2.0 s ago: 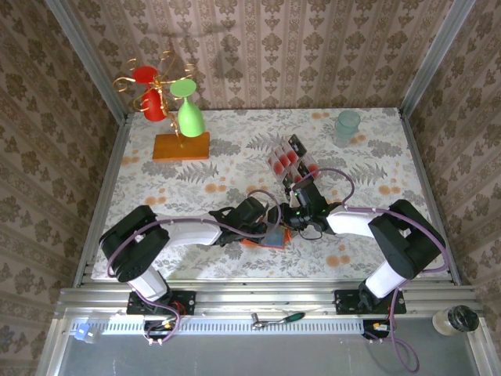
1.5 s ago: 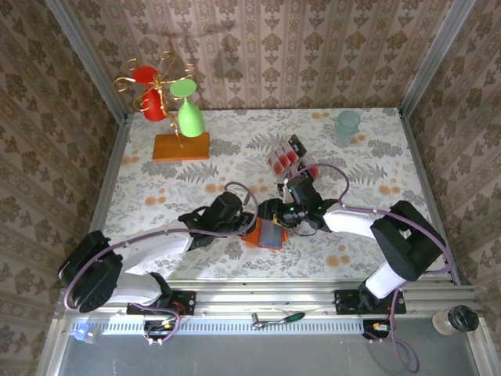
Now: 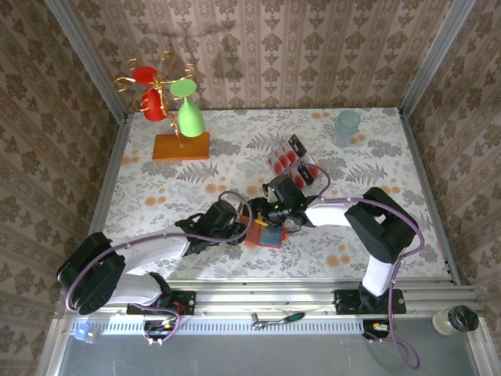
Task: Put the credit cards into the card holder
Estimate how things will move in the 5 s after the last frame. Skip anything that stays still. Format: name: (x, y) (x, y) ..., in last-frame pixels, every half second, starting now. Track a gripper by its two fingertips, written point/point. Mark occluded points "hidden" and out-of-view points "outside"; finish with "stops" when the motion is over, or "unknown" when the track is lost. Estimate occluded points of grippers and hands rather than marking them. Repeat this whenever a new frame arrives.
black credit card: (290, 182) (290, 182) (290, 182) (290, 182) (290, 182) (285, 180) (280, 177) (268, 198) (258, 219) stops
robot's right gripper: (243, 213)/(256, 219) (254, 199)/(266, 205) (276, 175)/(288, 174) (287, 181)/(295, 178) (290, 184)/(293, 183) (290, 181)/(290, 181) (283, 174)/(284, 174) (273, 206)/(273, 206) (262, 215)/(263, 215) stops

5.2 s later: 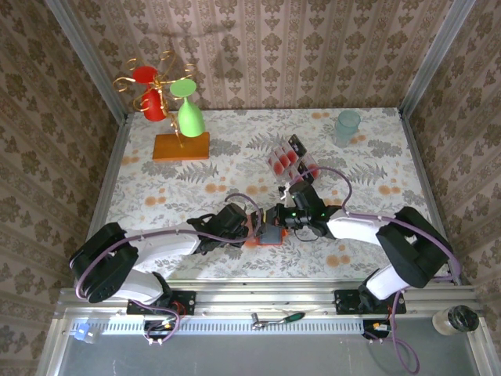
black credit card: (259, 222) (262, 219) (264, 219) (264, 221) (265, 222) (265, 224) (266, 228) (266, 230) (265, 230) stops
robot's right gripper: (265, 218)/(265, 218) (272, 219)/(272, 219) (269, 216)/(269, 216) (269, 218)/(270, 219) (269, 220)/(270, 220) (269, 220)/(269, 220) (270, 225)/(270, 226) (271, 228)/(271, 228) (271, 230)/(272, 230) (268, 229)/(268, 229) (262, 226)/(267, 228)

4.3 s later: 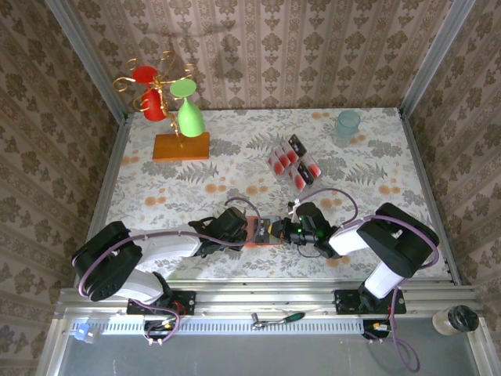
black credit card: (264, 230) (262, 230) (261, 230) (259, 230) (254, 230) (251, 230) (249, 230) (246, 230) stops
robot's left gripper: (232, 232)/(241, 235) (232, 232)/(241, 235) (231, 232)/(241, 235) (231, 232)/(241, 235) (227, 227)/(237, 230) (222, 230)/(233, 232) (223, 230)/(233, 232) (223, 230)/(233, 232) (217, 230)/(227, 231) stops
robot's right gripper: (269, 229)/(270, 230) (266, 229)/(267, 229) (264, 222)/(270, 223) (264, 226)/(266, 226) (255, 228)/(256, 228) (253, 225)/(255, 225) (254, 229)/(255, 229) (246, 232)/(247, 232) stops

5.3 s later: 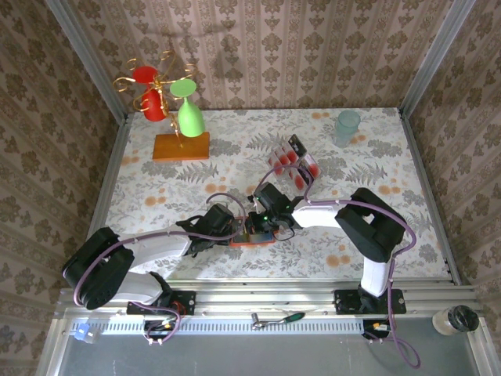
robot's left gripper: (217, 229)/(227, 230) (213, 224)/(223, 224) (218, 225)/(229, 226) (218, 226)/(228, 227) (218, 226)/(228, 227) (213, 220)/(225, 220) (222, 210)/(234, 210) (241, 210)/(253, 212) (241, 218)/(253, 220) (240, 221)/(253, 223) (240, 223)/(249, 226)
robot's right gripper: (247, 229)/(247, 229) (247, 229)/(247, 229) (246, 227)/(247, 227) (250, 229)/(250, 229) (249, 231)/(249, 231) (249, 231)/(249, 231) (254, 220)/(255, 220) (264, 215)/(264, 215) (263, 218)/(263, 218) (259, 221)/(260, 221) (258, 220)/(259, 220)

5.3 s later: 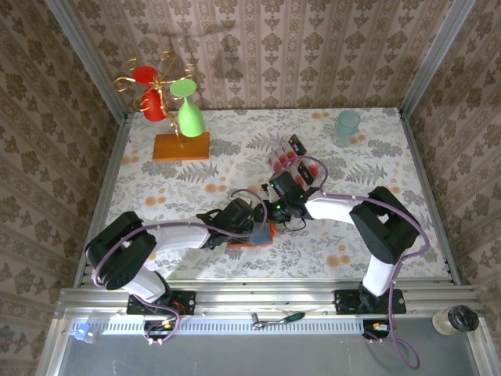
robot's left gripper: (241, 224)/(248, 226) (241, 224)/(248, 226) (235, 222)/(246, 225) (215, 210)/(228, 211) (205, 215)/(218, 215) (207, 217)/(220, 217) (211, 219)/(223, 219) (219, 226)/(232, 228) (221, 230)/(233, 232) (220, 230)/(232, 232) (224, 227)/(236, 229)
robot's right gripper: (255, 218)/(261, 218) (256, 220)/(264, 220) (252, 221)/(260, 222) (234, 222)/(244, 222) (225, 232)/(235, 232) (231, 225)/(240, 226) (239, 225)/(240, 225) (240, 225)/(241, 225) (253, 221)/(264, 221) (273, 230)/(281, 229) (283, 221)/(284, 221)

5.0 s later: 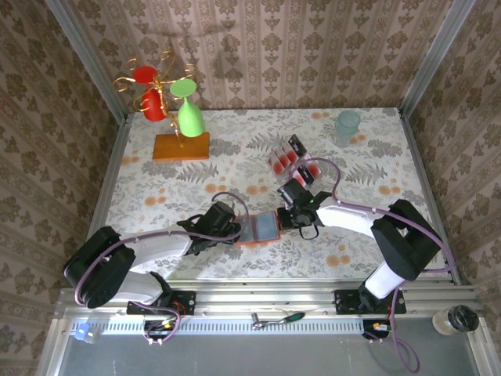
red and white credit card: (297, 179) (297, 179) (297, 179) (297, 179) (297, 179) (297, 179) (297, 180) (295, 181) (285, 188) (277, 195) (270, 206)
robot's right gripper: (283, 221)/(284, 221) (283, 225)/(292, 224) (285, 174)/(295, 174) (290, 174)/(299, 171) (294, 178)/(299, 176) (294, 176)/(300, 174) (295, 175)/(301, 173) (296, 177)/(299, 176) (293, 171)/(294, 171) (276, 200)/(277, 200) (265, 213)/(265, 213)

